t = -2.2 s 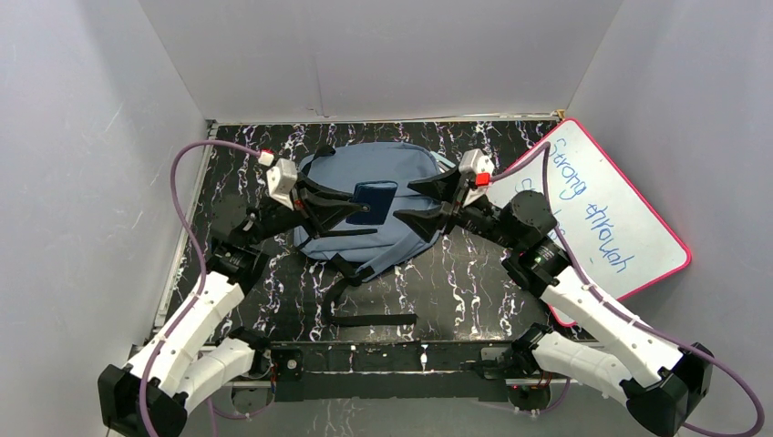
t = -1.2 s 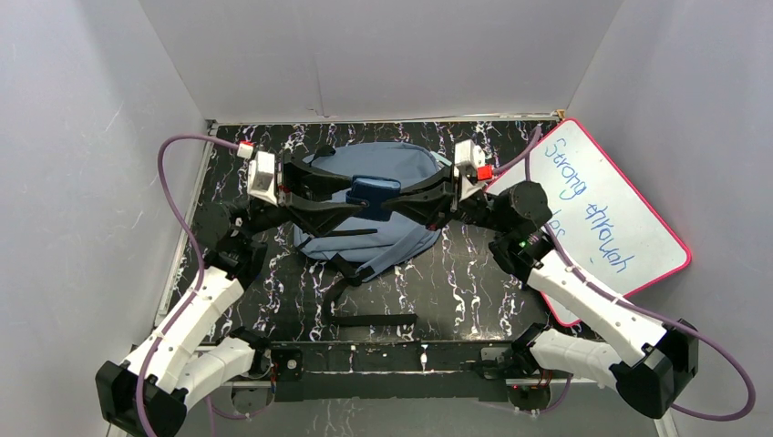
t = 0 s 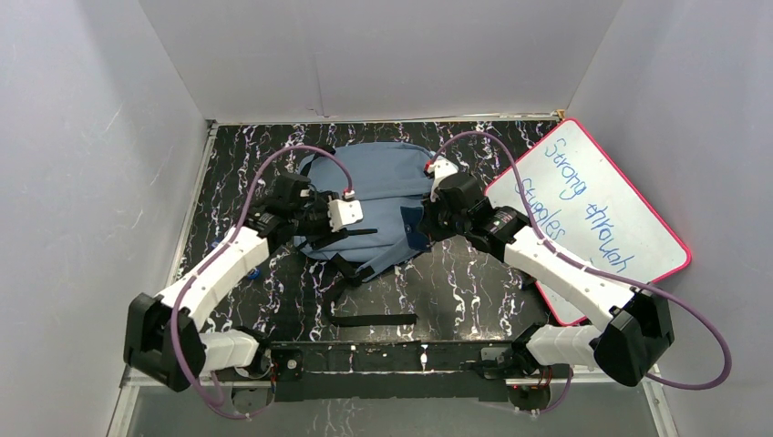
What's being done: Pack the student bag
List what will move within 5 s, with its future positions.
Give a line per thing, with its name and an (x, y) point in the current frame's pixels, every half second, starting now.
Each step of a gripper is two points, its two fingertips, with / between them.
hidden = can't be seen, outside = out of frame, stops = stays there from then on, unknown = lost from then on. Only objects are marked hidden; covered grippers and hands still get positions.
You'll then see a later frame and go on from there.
robot's left gripper: (336, 218)/(340, 237) (341, 222)/(343, 237) (344, 217)/(345, 232) (344, 214)/(346, 230) (345, 218)/(346, 235) (344, 213)/(346, 229) (345, 214)/(347, 233) (345, 219)/(346, 235) (347, 223)/(347, 228) stops

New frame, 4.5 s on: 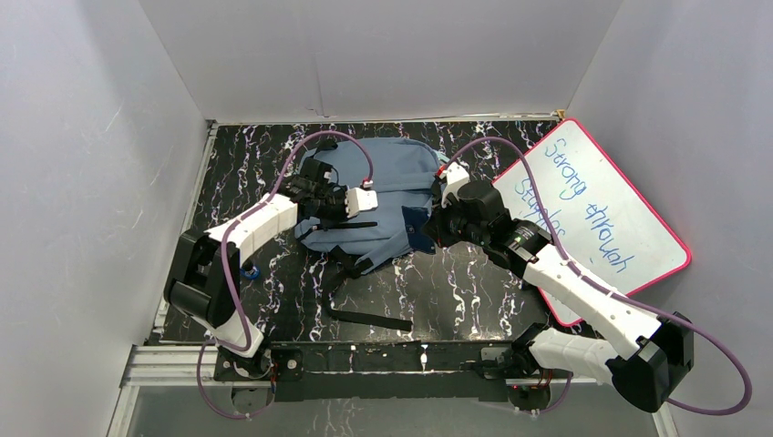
navy blue wallet: (419, 229) (419, 229) (419, 229) (419, 229) (420, 228) (421, 224) (418, 223) (397, 233) (377, 239) (358, 241) (350, 238)
robot's right gripper: (425, 228)/(425, 228) (425, 228)/(425, 228) (425, 228)/(425, 228) (425, 228)/(425, 228) (425, 228)/(425, 228) (425, 227)/(425, 227) (430, 218)/(430, 218) (424, 214)/(424, 214) (379, 249)/(379, 249) (364, 246)/(364, 246) (354, 237)/(354, 237)

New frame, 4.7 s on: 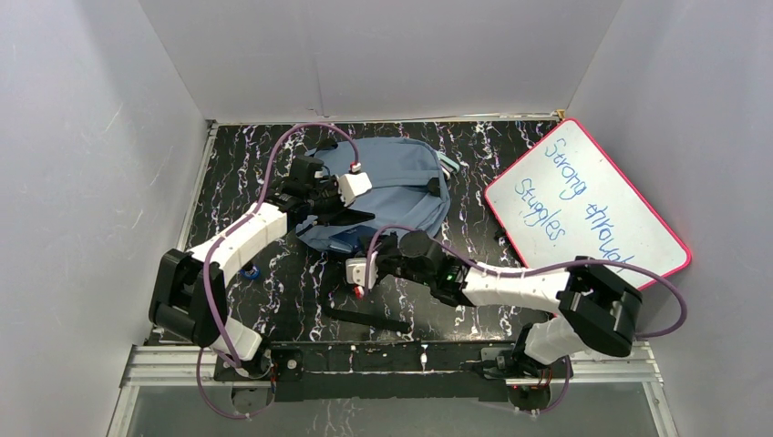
navy blue wallet: (349, 241) (351, 236) (353, 230) (355, 229) stops
robot's left gripper: (345, 207)/(346, 209) (345, 208)/(346, 210) (345, 209)/(346, 211) (351, 215)/(352, 217) (358, 221)/(359, 223) stops
robot's right gripper: (358, 240)/(358, 240) (353, 235)/(353, 235) (352, 229)/(352, 229) (358, 223)/(358, 223) (361, 225)/(361, 225) (359, 226)/(359, 226) (352, 218)/(352, 218) (349, 220)/(348, 214) (362, 233)/(361, 223) (372, 240)/(376, 229) (369, 247)/(371, 245)

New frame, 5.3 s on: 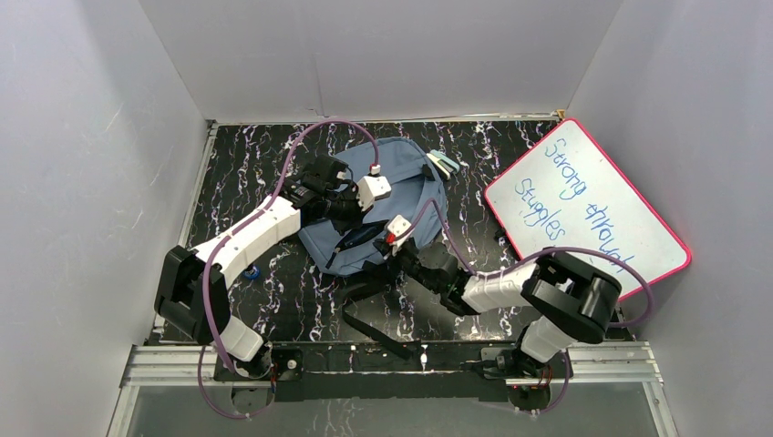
robot's left gripper: (361, 225)/(362, 226) (361, 225)/(362, 226) (361, 225)/(362, 227) (361, 225)/(362, 227) (361, 225)/(362, 227) (361, 225)/(362, 227) (361, 225)/(362, 227) (361, 225)/(362, 227) (360, 224)/(361, 226) (364, 228)/(365, 231) (368, 252)/(371, 258)
robot's right gripper: (373, 241)/(374, 241) (370, 234)/(370, 234) (368, 234)/(368, 234) (364, 231)/(364, 230) (362, 229)/(362, 229) (363, 232)/(363, 232) (362, 231)/(362, 231) (358, 229)/(358, 229) (356, 228)/(356, 228) (388, 237)/(390, 235) (405, 232)/(409, 229)

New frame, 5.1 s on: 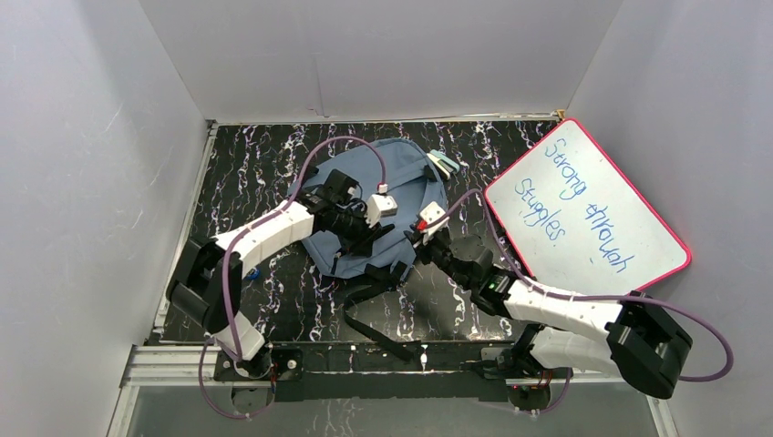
robot's left gripper: (369, 250)/(371, 255) (335, 211)/(360, 220) (285, 224)/(313, 209) (276, 235)/(303, 216) (261, 244)/(284, 220) (265, 248)/(289, 224) (268, 245)/(291, 221) (275, 246)/(298, 223) (291, 260)/(311, 238) (316, 268)/(335, 250) (321, 267)/(330, 257)
robot's right gripper: (405, 230)/(410, 226) (394, 219)/(407, 213) (380, 229)/(410, 219) (366, 227)/(392, 219) (326, 258)/(348, 248) (329, 276)/(348, 265) (336, 268)/(341, 265) (341, 265)/(341, 265) (356, 248)/(356, 248) stops

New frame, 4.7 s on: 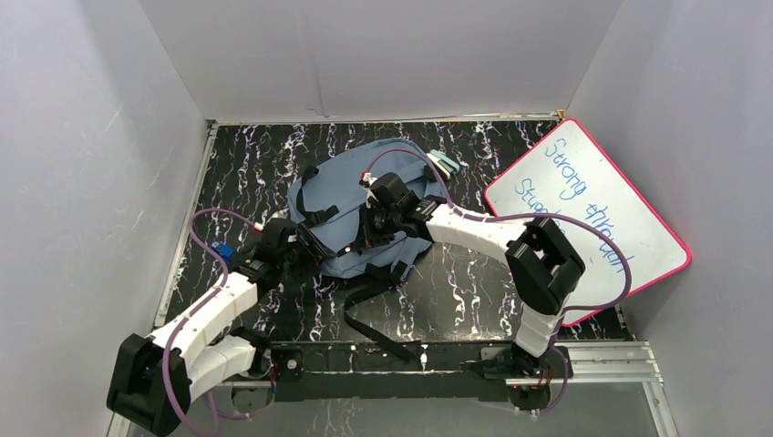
blue-grey backpack: (368, 209) (368, 208) (368, 208) (367, 208) (361, 210) (350, 213) (348, 214) (348, 214) (348, 214) (348, 210) (349, 204)
robot's left gripper: (319, 268)/(333, 253) (325, 263)/(327, 260) (324, 261)/(325, 259) (317, 256)/(319, 254) (301, 250)/(303, 248) (267, 229)/(275, 225) (299, 178)/(324, 176) (385, 212)/(408, 223) (393, 208)/(416, 221) (407, 215)/(414, 218) (407, 181)/(409, 182)
robot's right gripper: (355, 247)/(355, 247) (356, 248)/(356, 248) (379, 238)/(379, 238) (402, 220)/(402, 220) (400, 212)/(413, 209) (428, 197)/(446, 197) (439, 200)/(462, 202) (451, 214)/(473, 220) (451, 213)/(474, 218) (453, 214)/(475, 220) (441, 212)/(465, 221)

